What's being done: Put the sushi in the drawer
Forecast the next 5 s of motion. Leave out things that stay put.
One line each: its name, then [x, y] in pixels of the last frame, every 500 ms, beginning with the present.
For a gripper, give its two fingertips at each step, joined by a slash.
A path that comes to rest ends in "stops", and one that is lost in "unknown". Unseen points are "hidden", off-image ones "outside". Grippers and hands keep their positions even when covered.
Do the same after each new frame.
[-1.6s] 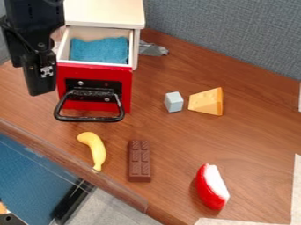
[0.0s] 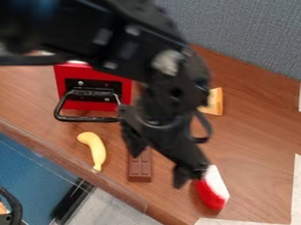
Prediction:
red and white sushi: [212, 187] [212, 187] [212, 187] [212, 187] [212, 187] [210, 187] [203, 188] [196, 157] [171, 99] [122, 44] [99, 30]
black robot gripper: [135, 156]/[178, 187] [162, 146]/[210, 162] [182, 157]/[231, 162] [185, 177]/[232, 178] [186, 186]/[231, 187] [187, 194]/[229, 194] [186, 198]/[219, 198] [177, 167]/[213, 166] [152, 111]/[189, 107] [107, 58]/[140, 51] [86, 44]/[115, 37]

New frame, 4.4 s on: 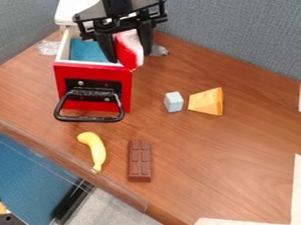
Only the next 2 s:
red and white sushi: [129, 47] [100, 31] [93, 26] [101, 41] [107, 51]
black robot gripper: [113, 62]/[147, 55] [88, 45]/[117, 38] [81, 40]/[108, 32] [90, 52]/[117, 44] [92, 57]/[122, 49]

